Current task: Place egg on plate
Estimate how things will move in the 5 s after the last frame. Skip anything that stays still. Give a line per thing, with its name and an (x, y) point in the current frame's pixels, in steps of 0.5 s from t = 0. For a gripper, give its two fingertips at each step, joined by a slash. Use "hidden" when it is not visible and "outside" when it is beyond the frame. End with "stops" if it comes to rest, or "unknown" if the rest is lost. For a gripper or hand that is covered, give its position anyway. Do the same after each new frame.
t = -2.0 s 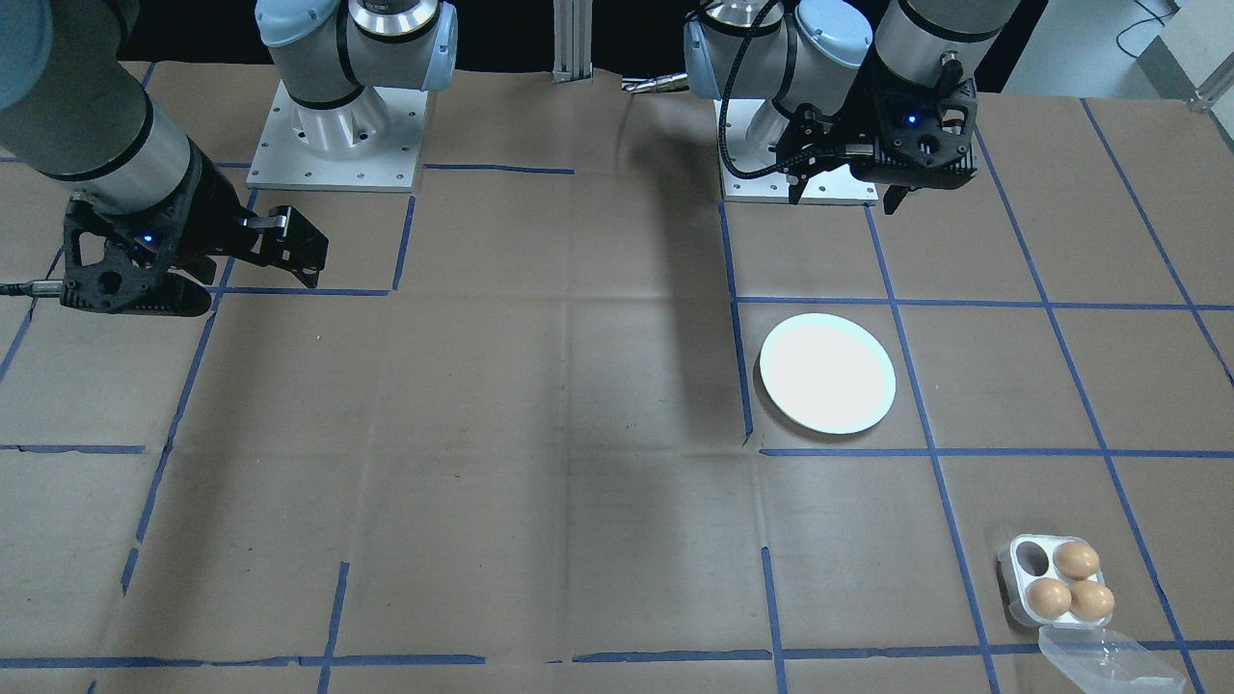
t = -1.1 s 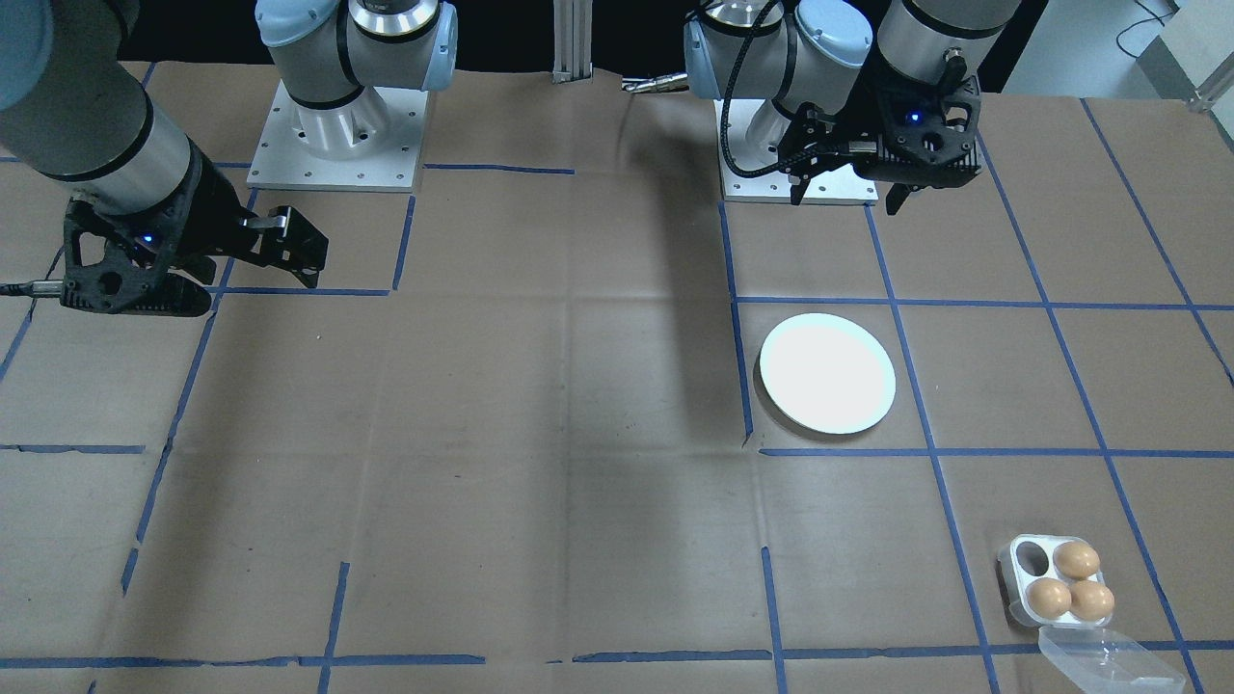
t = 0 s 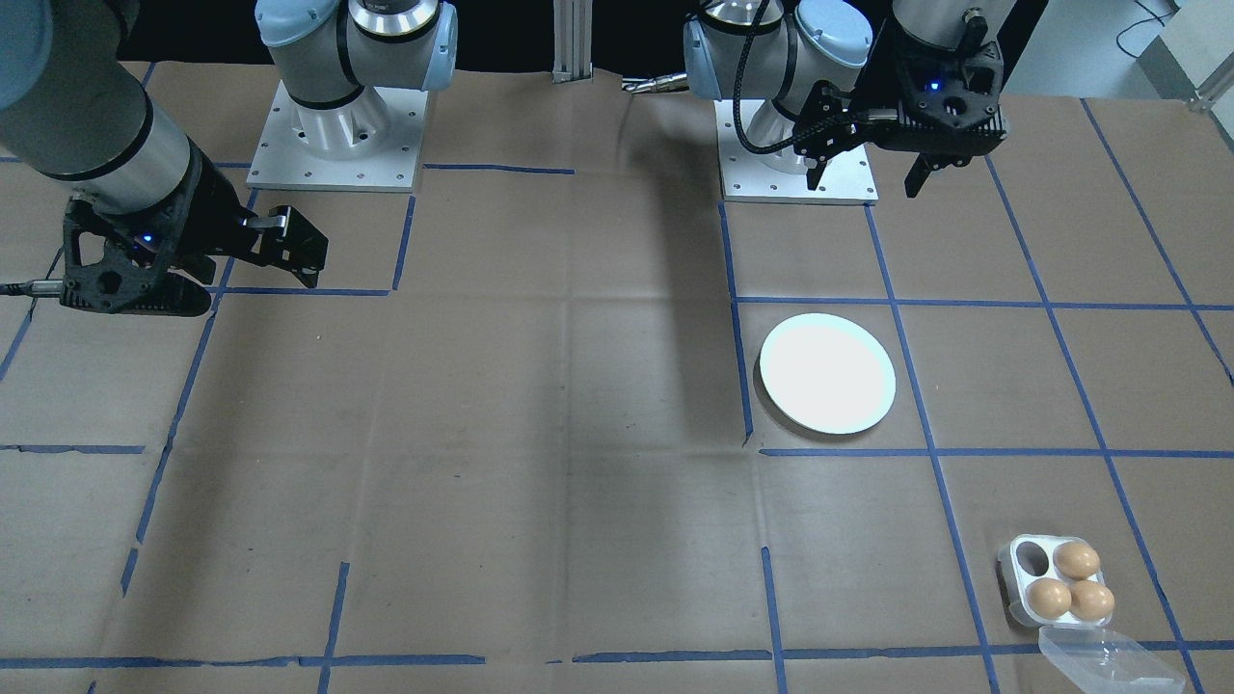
robot's left gripper: (908, 190)/(817, 184) (973, 200)/(883, 196) (1038, 275)/(954, 274) (1108, 397)/(1029, 399) (1119, 468)/(1047, 472) (1130, 530)/(1063, 534) (1123, 545)/(1062, 549) (1116, 563)/(1058, 566) (1105, 565)/(1053, 568) (1101, 560)/(1055, 562) (1096, 558)/(1056, 560)

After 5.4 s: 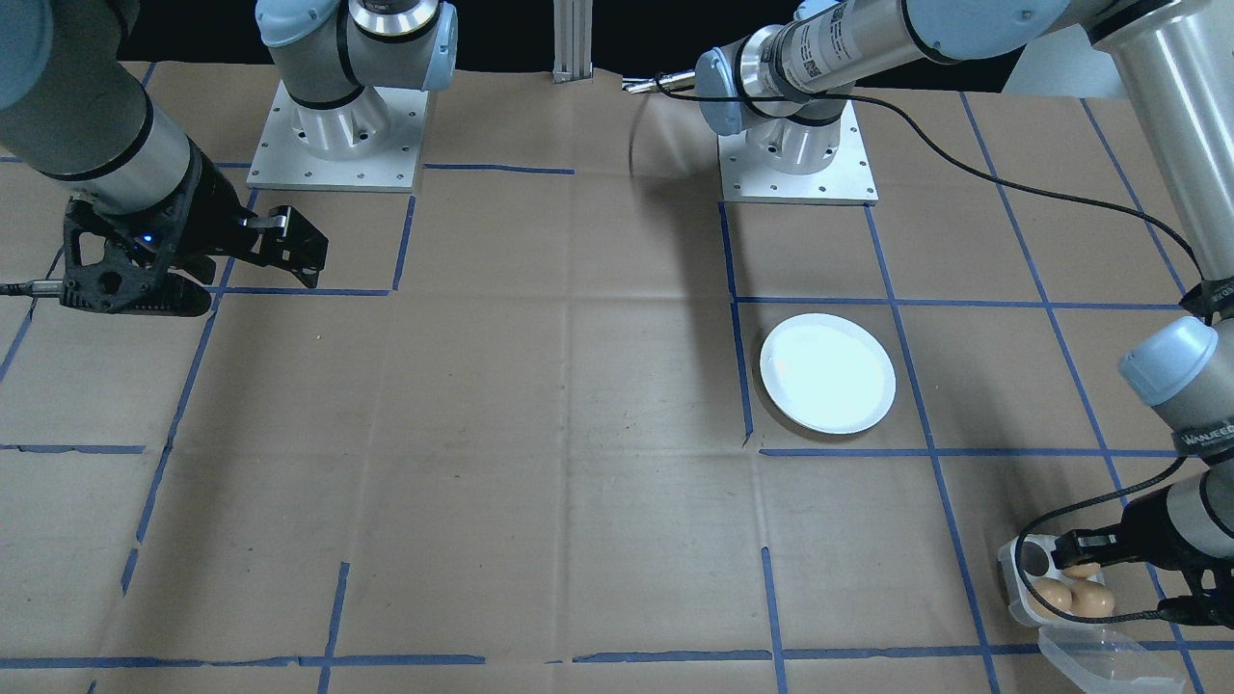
brown egg: (1080, 561) (1080, 542) (1080, 523) (988, 451) (901, 392) (884, 394) (868, 396) (850, 401) (835, 408) stops
robot's left gripper: (1085, 562)/(1070, 562) (1083, 563)/(1083, 563) (1079, 522)/(1079, 522) (959, 430)/(959, 430) (897, 375)/(857, 377) (896, 366)/(836, 370) (962, 398)/(895, 403) (1064, 471)/(985, 461) (1128, 552)/(1048, 509) (1150, 609)/(1078, 546) (1168, 649)/(1092, 586)

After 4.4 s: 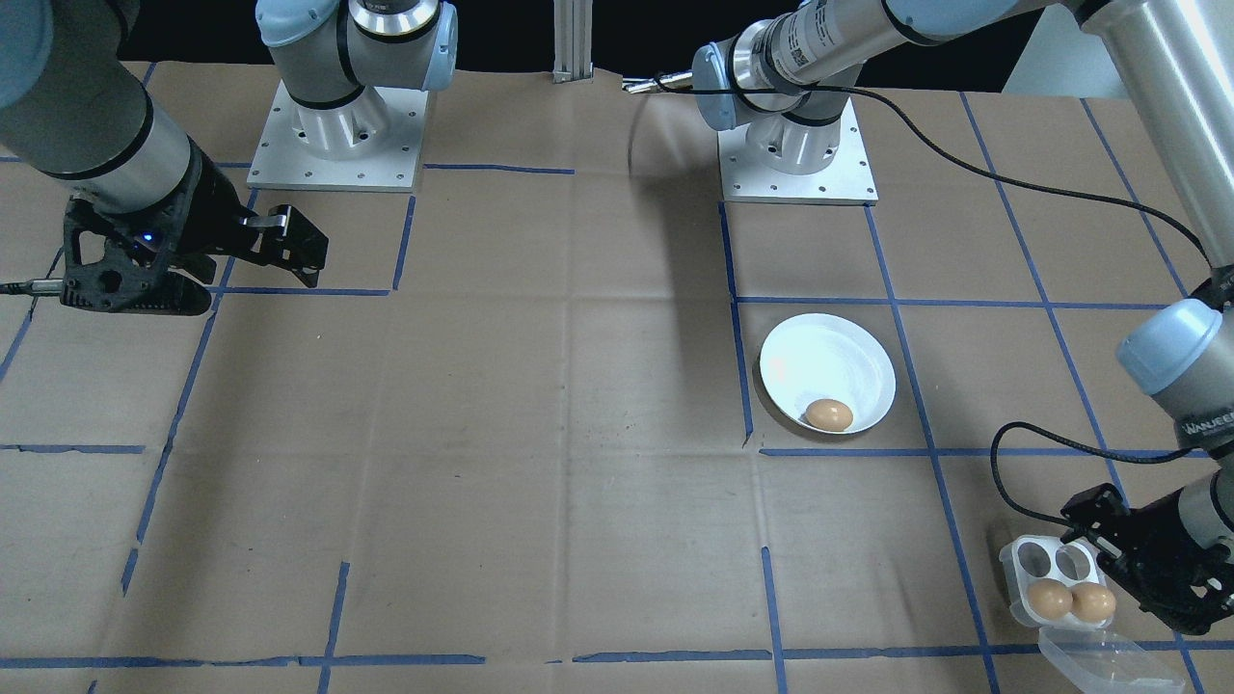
robot's left gripper: (1145, 600)/(1072, 539) (1170, 642)/(1094, 579) (1144, 641)/(1073, 578) (1144, 619)/(1079, 562) (1130, 604)/(1070, 545) (1127, 603)/(1070, 540) (1131, 624)/(1074, 555) (1126, 628)/(1072, 560) (1123, 627)/(1073, 561) (1129, 636)/(1079, 572) (1118, 638)/(1072, 578)

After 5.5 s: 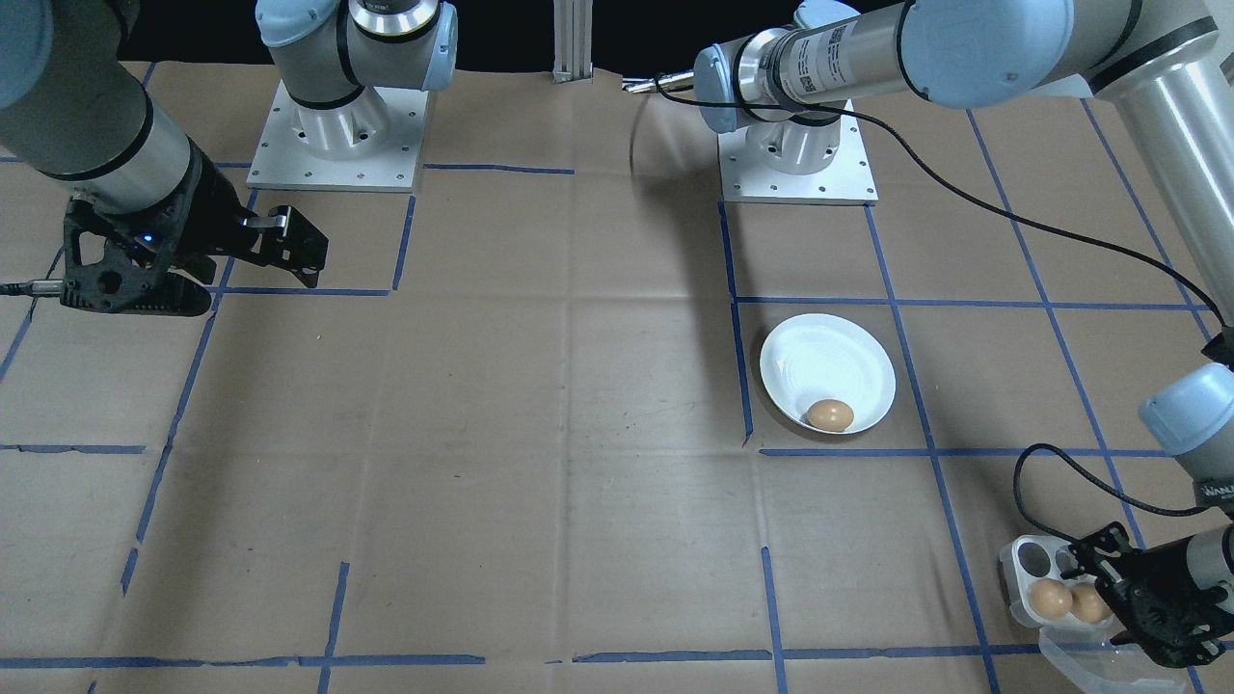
brown egg: (1091, 600) (1091, 600) (1092, 600) (1093, 603) (1095, 605) (1094, 570) (1050, 500) (944, 410) (884, 392) (863, 379) (871, 378)
robot's left gripper: (1117, 636)/(1071, 577) (1120, 635)/(1074, 575) (1113, 627)/(1080, 584) (1109, 626)/(1077, 585) (1093, 605)/(1093, 604) (1108, 591)/(1108, 591) (1069, 505)/(1068, 504) (936, 405)/(932, 402) (891, 404)/(840, 368) (895, 403)/(839, 365) (967, 434)/(901, 394)

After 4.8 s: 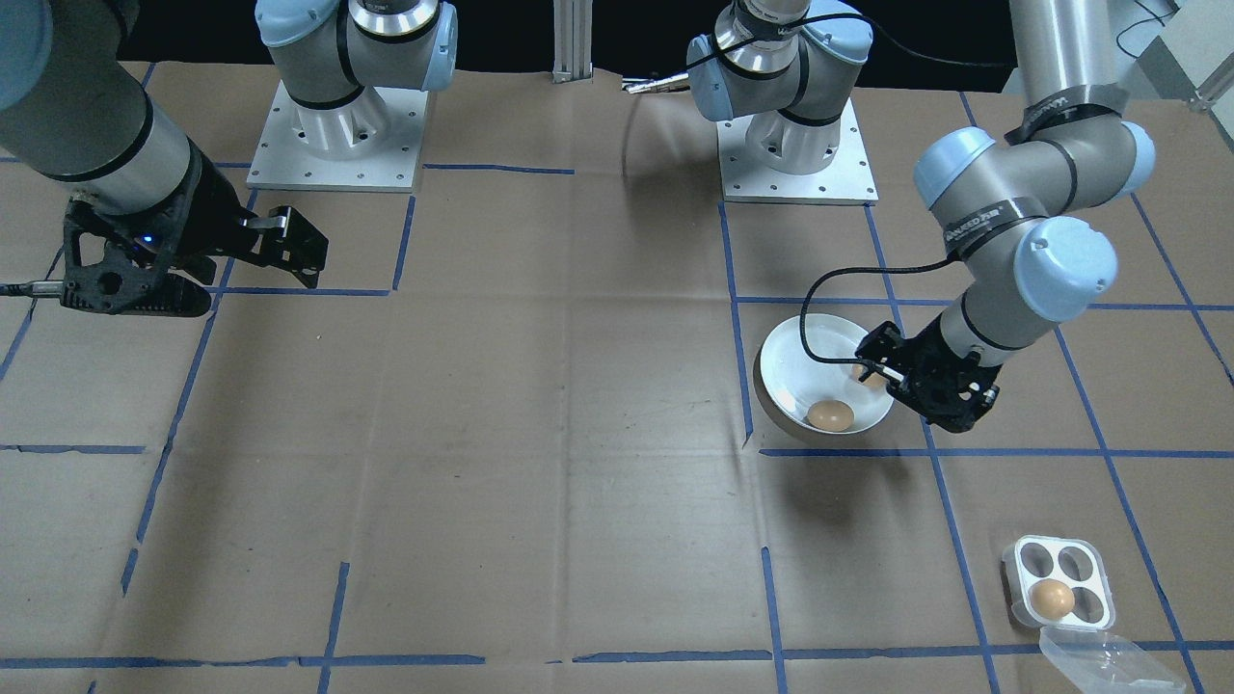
brown egg: (1049, 598) (1049, 598) (1049, 598) (1049, 598) (1050, 598) (1051, 599) (1053, 600) (1053, 600) (1053, 598) (1059, 583) (1054, 562)
robot's left gripper: (925, 416)/(865, 377) (1029, 477)/(957, 436) (1095, 548)/(1018, 527) (1102, 578)/(1031, 575) (1087, 596)/(1028, 594) (1083, 599)/(1025, 596) (1080, 599)/(1026, 597) (1077, 600)/(1024, 598) (1059, 602)/(1031, 600) (1052, 600)/(1051, 600) (1056, 557)/(1056, 557)

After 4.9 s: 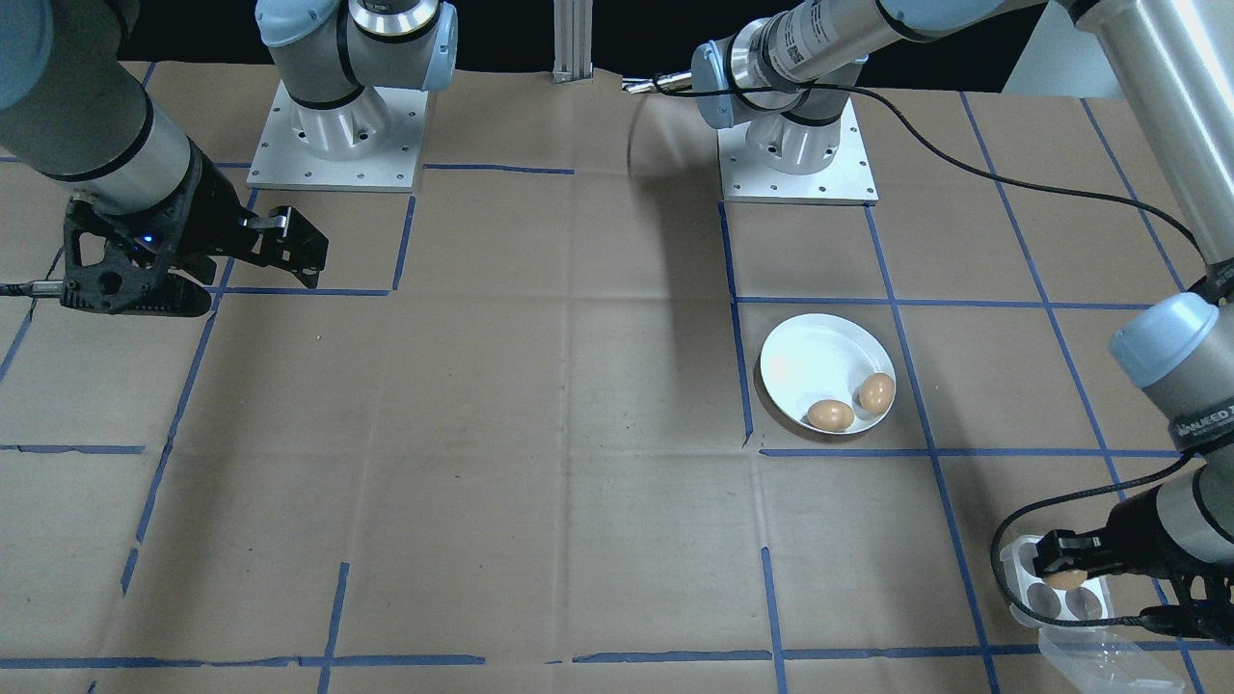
brown egg: (1064, 571) (990, 505) (915, 440) (841, 375) (824, 375) (815, 383) stops
robot's left gripper: (1059, 569)/(1058, 569) (985, 455)/(985, 455) (882, 361)/(858, 363) (882, 350)/(824, 353) (895, 359)/(835, 362) (937, 374)/(864, 374) (942, 361)/(859, 355) (912, 311)/(827, 299) (910, 311)/(825, 299) (926, 316)/(839, 308) (930, 306)/(842, 298)

